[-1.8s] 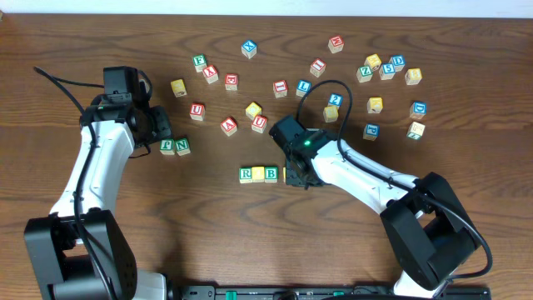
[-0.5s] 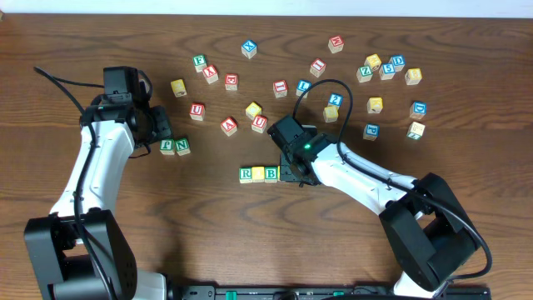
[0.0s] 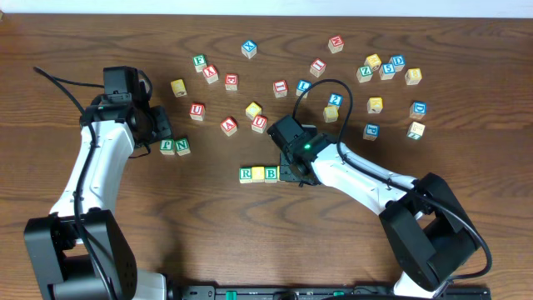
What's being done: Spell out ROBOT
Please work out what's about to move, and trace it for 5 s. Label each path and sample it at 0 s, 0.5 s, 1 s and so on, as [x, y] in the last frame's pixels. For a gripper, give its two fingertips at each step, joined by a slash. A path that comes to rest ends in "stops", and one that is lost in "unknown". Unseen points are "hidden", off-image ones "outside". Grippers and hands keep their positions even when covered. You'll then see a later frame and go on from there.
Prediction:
robot's right gripper: [295, 171]/[303, 171] [296, 173]/[304, 173] [297, 174]/[304, 174] [298, 175]/[305, 176] [297, 179]/[309, 180] [295, 180]/[310, 180] [295, 180]/[311, 180] [297, 182]/[312, 183] [296, 177]/[311, 177] [328, 165]/[328, 165] [330, 175]/[330, 175]

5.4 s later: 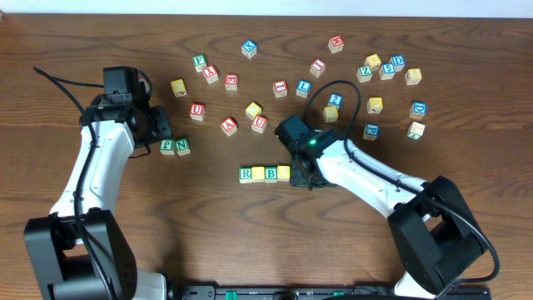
robot's right gripper: [313, 179]/[313, 179] [311, 179]/[311, 179] [312, 170]/[312, 170] [307, 169]/[307, 169] [309, 174]/[309, 174] [308, 175]/[308, 175] [307, 176]/[307, 176] [310, 175]/[310, 175] [302, 144]/[302, 144] [282, 147]/[282, 147] [277, 154]/[277, 154]

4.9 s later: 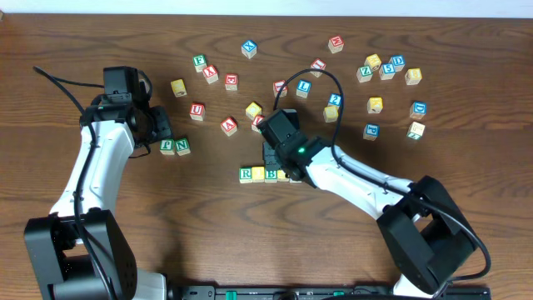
robot's right gripper: [278, 153]/[278, 153] [281, 157]/[281, 157] [284, 160]/[284, 160] [285, 162]/[285, 162] [283, 163]/[283, 163] [284, 163]/[284, 163] [315, 161]/[315, 161] [307, 169]/[307, 169] [307, 169]/[307, 169] [311, 170]/[311, 170] [363, 164]/[363, 164]

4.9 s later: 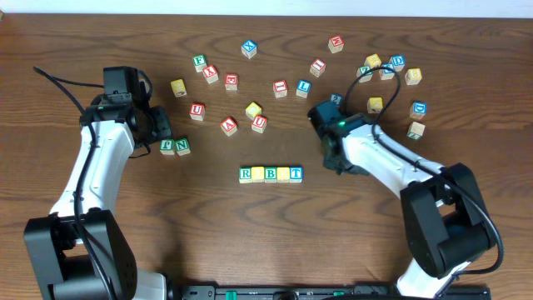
robot's left gripper: [150, 132]/[167, 127] [150, 132]/[167, 127] [150, 132]/[167, 127] [150, 132]/[167, 127] [127, 108]/[147, 103] [152, 135]/[173, 136] [171, 165]/[189, 168] [168, 170]/[186, 172] stops
robot's right gripper: [354, 164]/[354, 164] [369, 137]/[414, 152] [370, 137]/[415, 153] [370, 137]/[415, 153] [370, 137]/[415, 153] [370, 137]/[415, 153] [370, 137]/[416, 153] [370, 137]/[416, 153] [372, 139]/[417, 155] [353, 160]/[398, 150] [366, 177]/[411, 167]

